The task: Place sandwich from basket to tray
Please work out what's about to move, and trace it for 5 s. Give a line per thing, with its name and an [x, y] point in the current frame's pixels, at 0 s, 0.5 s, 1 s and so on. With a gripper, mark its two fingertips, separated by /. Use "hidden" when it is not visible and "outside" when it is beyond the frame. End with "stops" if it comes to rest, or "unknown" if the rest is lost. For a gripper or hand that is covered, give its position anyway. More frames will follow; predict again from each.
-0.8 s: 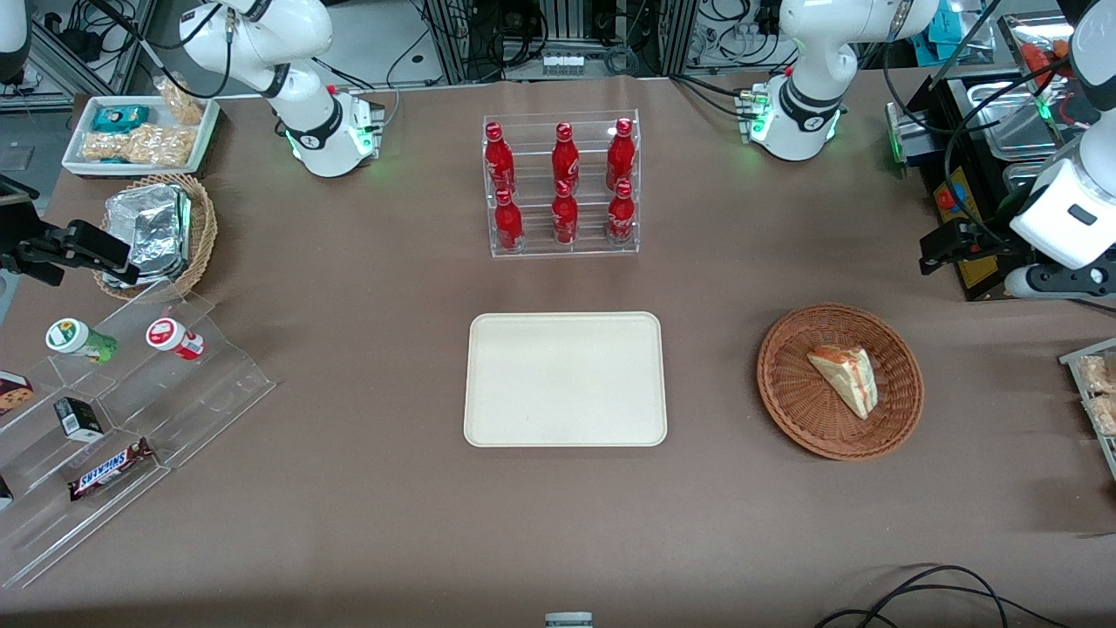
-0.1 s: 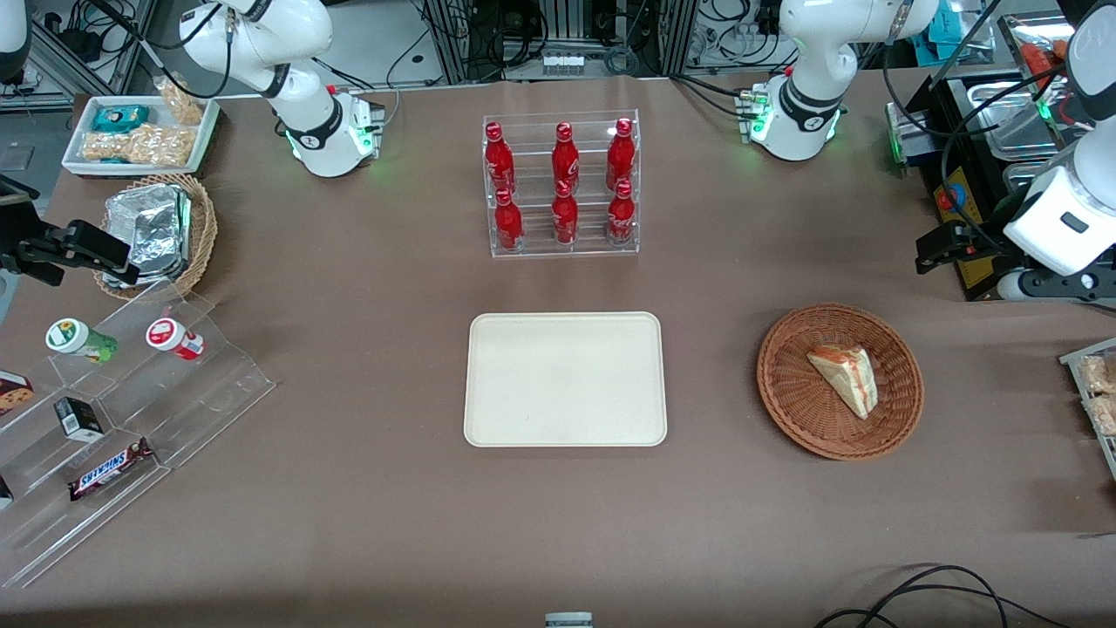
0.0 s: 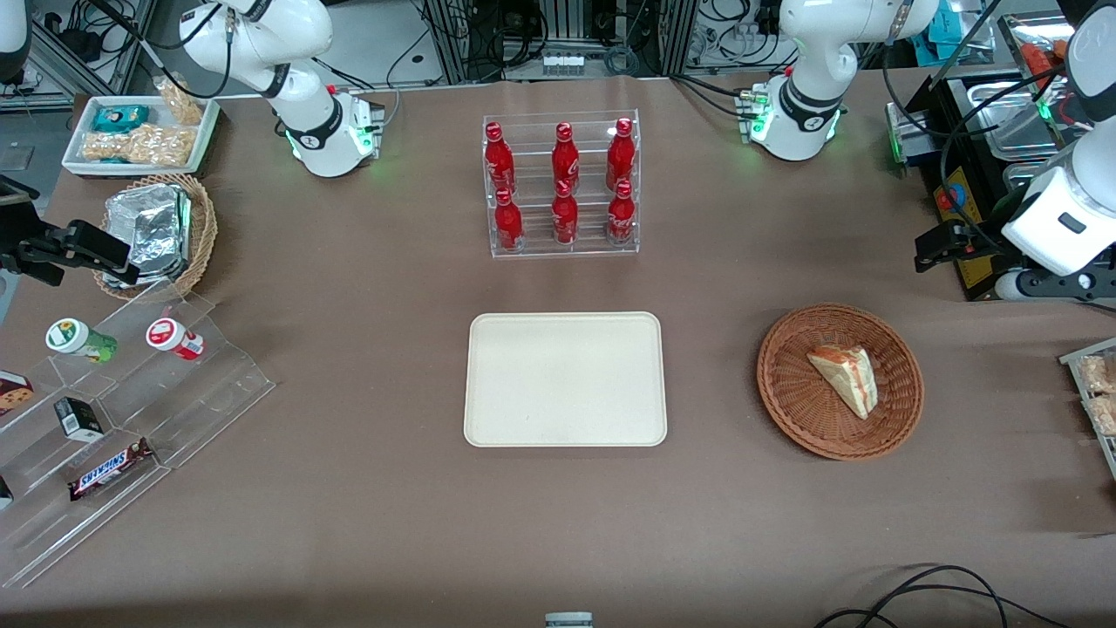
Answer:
triangular sandwich: [846, 377] [846, 377] [847, 373] [849, 370] [849, 366] [770, 370] [645, 376] [574, 369] [566, 377] stops
gripper: [920, 265]/[989, 266] [879, 303]/[940, 303] [848, 351]/[895, 332] [836, 377]/[861, 348] [852, 359]/[861, 348] [773, 355]/[779, 351] [630, 358]/[637, 356] [568, 346]/[576, 345] [562, 358]/[572, 357] [551, 360]/[596, 354] [635, 340]/[691, 324]

